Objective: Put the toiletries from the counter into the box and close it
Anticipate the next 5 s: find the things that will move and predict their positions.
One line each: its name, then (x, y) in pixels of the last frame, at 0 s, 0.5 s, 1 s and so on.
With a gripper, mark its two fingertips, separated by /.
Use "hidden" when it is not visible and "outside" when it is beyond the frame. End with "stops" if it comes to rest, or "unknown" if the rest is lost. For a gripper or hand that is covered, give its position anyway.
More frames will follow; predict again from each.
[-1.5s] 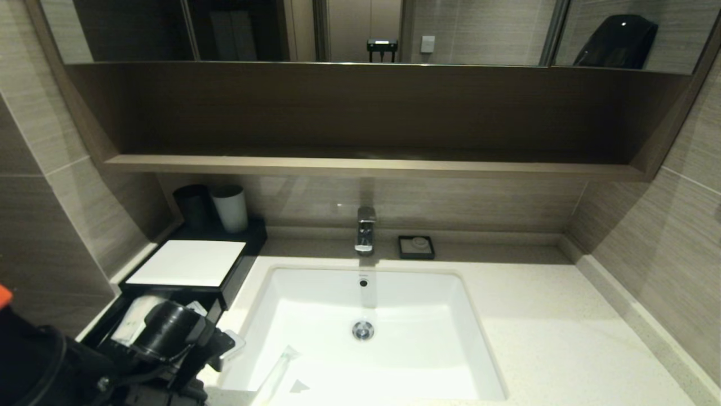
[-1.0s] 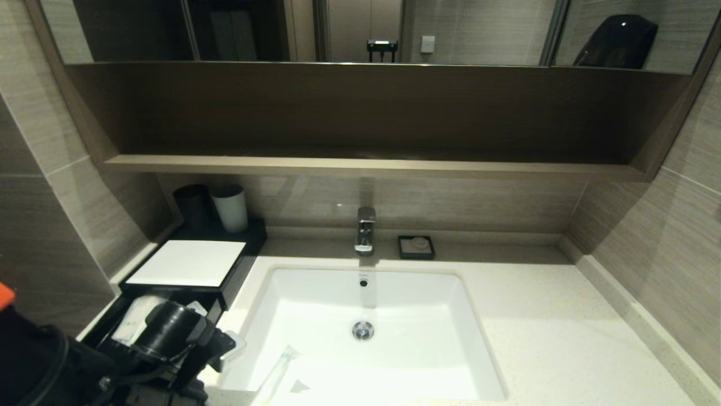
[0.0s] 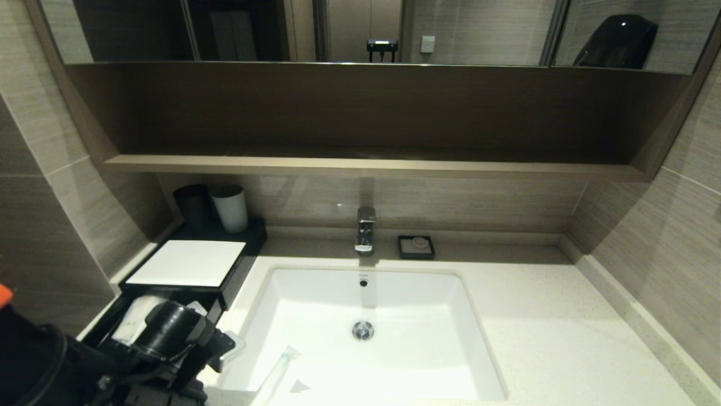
toothbrush in clear wrapper: (260, 401) (260, 401) (260, 401) (258, 401) (249, 400) (249, 400) (240, 403) (228, 405) (220, 405) stops
robot's left gripper: (195, 401)/outside (193, 404)/outside (193, 403)/outside outside outside outside outside outside outside outside outside

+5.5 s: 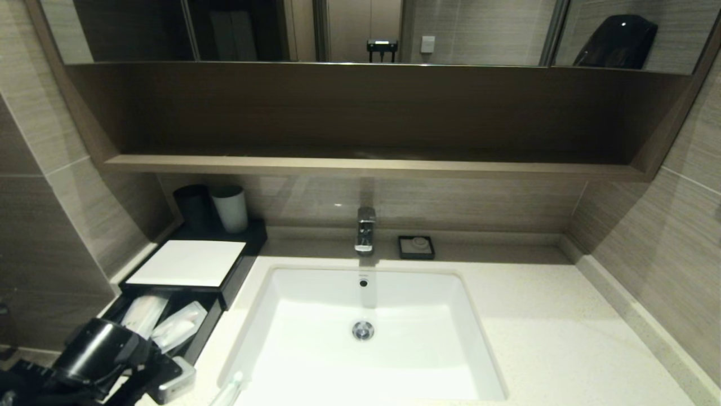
robot's left gripper: outside outside outside outside outside outside outside (162, 400)/outside (174, 389)/outside (183, 383)/outside (183, 385)/outside

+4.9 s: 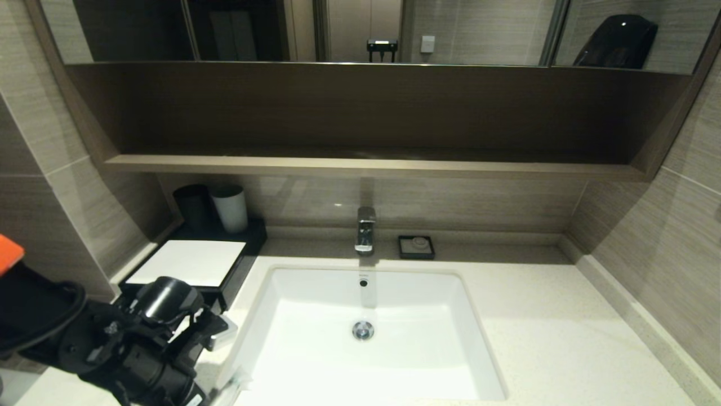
toothbrush in clear wrapper: (217, 405) (217, 405) (217, 405) (217, 405) (217, 405) (206, 405) (203, 405) (193, 403) (168, 390) (128, 362) (106, 347)
robot's left gripper: (183, 385)/outside (181, 386)/outside (182, 386)/outside (182, 386)/outside (182, 386)/outside (187, 393)/outside outside (193, 404)/(194, 405) (173, 384)/(175, 385) (139, 343)/(141, 343) (118, 319)/(121, 320)

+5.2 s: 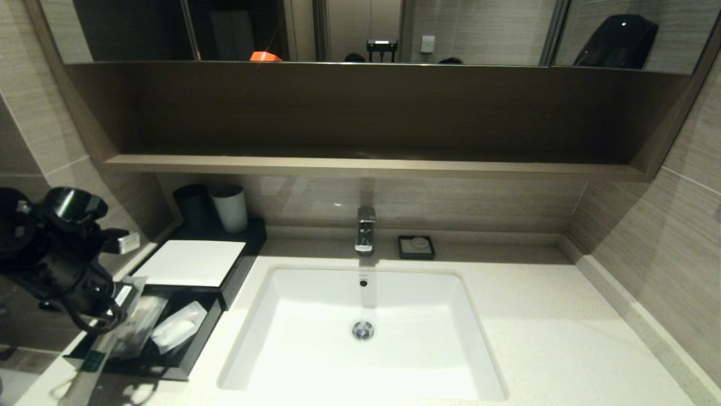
toothbrush in clear wrapper: (101, 344) (94, 350) (97, 356) (97, 356) (100, 355) (105, 351) (111, 346) (118, 341) (121, 339) (123, 337) (126, 334)
robot's left gripper: (117, 319)/(120, 320) (109, 330)/(111, 330) (116, 337)/(119, 338) (115, 340)/(118, 340) (118, 341)/(120, 341) (123, 339)/(125, 340) (128, 328)/(130, 328) (132, 329)/(134, 329) (134, 325)/(136, 325) (138, 320)/(140, 320) (142, 316)/(144, 317)

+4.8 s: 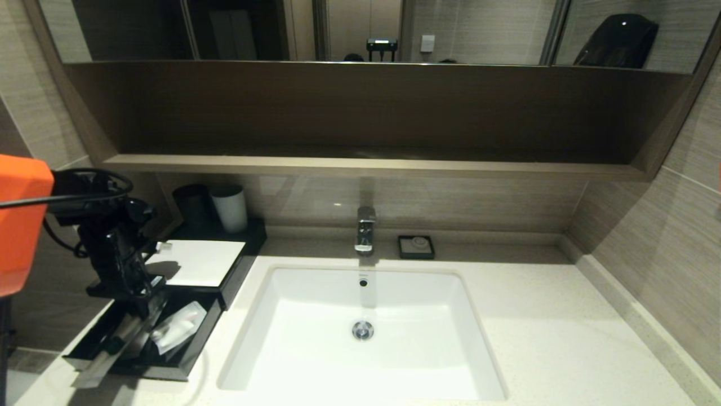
robot's left gripper: (141, 318)/(143, 318) (143, 315)/(145, 316) (142, 317)/(148, 317) (127, 311)/(160, 316) (105, 302)/(152, 308) (88, 331)/(118, 334) (85, 366)/(86, 366) (91, 380)/(93, 380) (91, 387)/(93, 387) (95, 381)/(96, 381) (98, 380)/(99, 380)

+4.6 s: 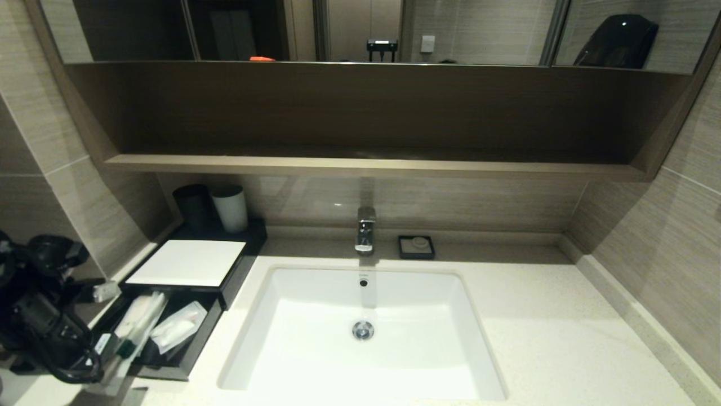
robot's left gripper: (95, 381)/(97, 381) (98, 381)/(100, 381) (101, 377)/(103, 377) (101, 378)/(103, 378) (104, 377)/(105, 377) (108, 372)/(110, 372) (112, 366)/(114, 366) (115, 359)/(116, 359) (120, 354)/(121, 354) (123, 349)/(124, 349) (126, 336)/(127, 336)

